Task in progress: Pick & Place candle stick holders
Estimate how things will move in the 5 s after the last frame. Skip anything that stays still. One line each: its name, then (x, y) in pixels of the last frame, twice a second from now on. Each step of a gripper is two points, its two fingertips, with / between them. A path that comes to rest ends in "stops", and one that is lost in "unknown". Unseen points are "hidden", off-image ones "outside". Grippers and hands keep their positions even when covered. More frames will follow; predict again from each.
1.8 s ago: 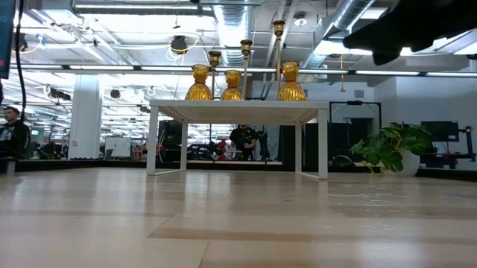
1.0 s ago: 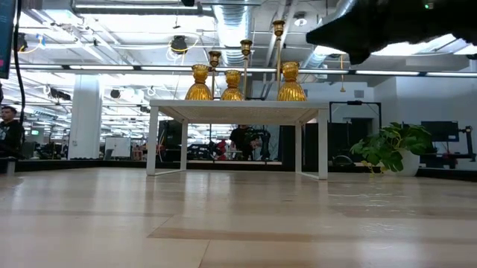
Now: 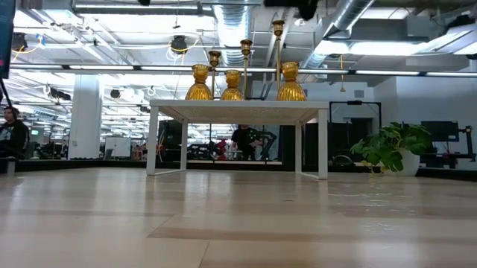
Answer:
amber ribbed glass candle holder: (233, 87) (233, 87) (233, 87) (233, 87) (233, 87) (234, 87) (239, 85) (242, 84) stops
robot's right gripper: outside (227, 36)/(227, 36) (227, 61)/(227, 61) (232, 65)/(232, 65) (231, 64)/(231, 64) (230, 73)/(230, 73) (239, 70)/(239, 70) (240, 68)/(240, 68) (241, 19)/(241, 19) outside outside

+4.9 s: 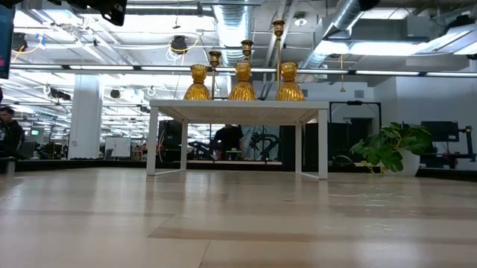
robot's left gripper: outside outside outside outside outside outside outside outside (86, 13)/(86, 12) (78, 72)/(78, 72) (79, 71)/(79, 71)
robot's right gripper: outside outside outside (388, 29)/(388, 29) (385, 64)/(385, 64) stops

